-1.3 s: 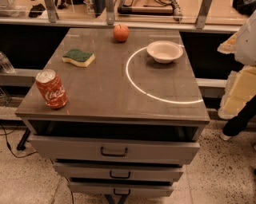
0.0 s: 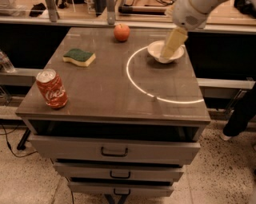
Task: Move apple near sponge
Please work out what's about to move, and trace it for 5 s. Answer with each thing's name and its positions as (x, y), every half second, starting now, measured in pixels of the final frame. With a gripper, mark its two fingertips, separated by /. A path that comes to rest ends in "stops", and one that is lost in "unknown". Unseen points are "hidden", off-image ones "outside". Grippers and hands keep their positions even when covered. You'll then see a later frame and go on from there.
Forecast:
red apple: (121, 33) (121, 33) (121, 33) (121, 33) (121, 33) (121, 33) (121, 33) (120, 33) (116, 34) (118, 26) (117, 22)
robot gripper with yellow fingers: (163, 60)/(166, 13) (153, 55)/(159, 10) (149, 53)/(160, 8) (135, 45)/(152, 13) (121, 40)/(140, 15) (113, 40)/(131, 17) (107, 41)/(124, 19) (106, 41)/(117, 24) (109, 37)/(112, 28) (112, 30)/(114, 20) (112, 28)/(113, 16)

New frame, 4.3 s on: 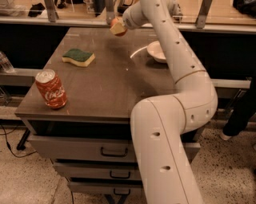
red apple: (119, 27) (118, 23) (118, 24) (118, 26) (119, 29) (123, 40) (119, 46) (109, 49) (103, 52) (99, 53) (99, 53)
robot gripper with yellow fingers: (112, 31)/(114, 21) (112, 29)/(114, 17) (112, 30)/(114, 17) (113, 33)/(114, 20) (114, 36)/(115, 23) (119, 47)/(119, 33) (115, 53)/(114, 39) (106, 57)/(105, 43) (99, 59)/(99, 46) (95, 61)/(95, 47) (95, 61)/(95, 47)

